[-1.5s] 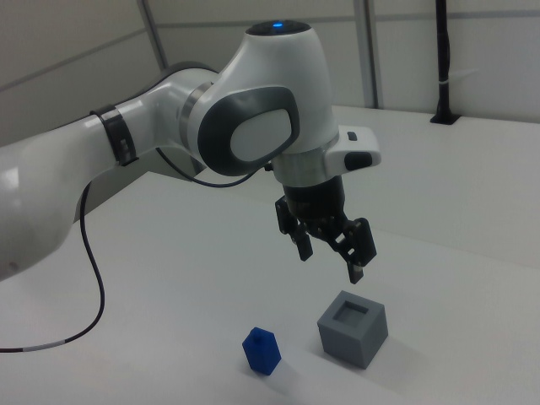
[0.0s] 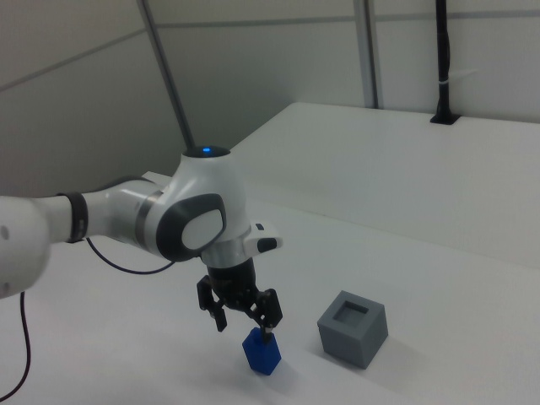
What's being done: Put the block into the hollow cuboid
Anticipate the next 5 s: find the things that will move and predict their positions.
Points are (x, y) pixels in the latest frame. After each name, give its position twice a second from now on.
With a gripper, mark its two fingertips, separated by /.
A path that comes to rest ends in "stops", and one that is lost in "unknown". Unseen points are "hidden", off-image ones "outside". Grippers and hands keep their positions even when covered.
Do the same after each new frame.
blue block: (262, 351) (266, 341) (271, 330) (291, 319) (322, 308) (354, 296) (348, 305) (348, 302) (347, 298) (346, 302) (345, 307)
gripper: (266, 340)/(225, 329) (282, 354)/(243, 345) (274, 353)/(252, 350) (305, 302)/(283, 295) (354, 291)/(332, 283) (360, 305)/(338, 296) (354, 314)/(332, 305) (351, 317)/(329, 308) (352, 304)/(330, 295) (352, 311)/(330, 301) (350, 321)/(327, 311)

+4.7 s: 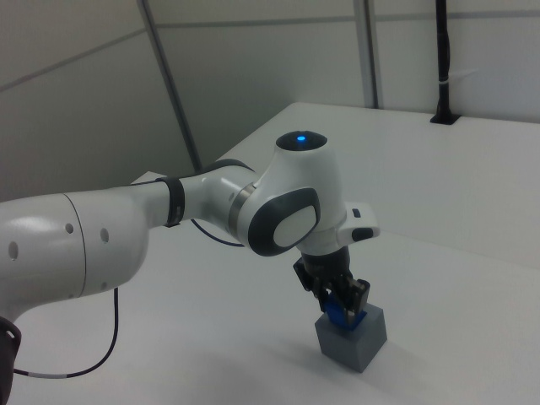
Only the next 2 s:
gripper: (350, 320)/(328, 310) (357, 315)/(324, 300) (339, 272)/(297, 257) (326, 267)/(284, 252) (325, 266)/(283, 251)

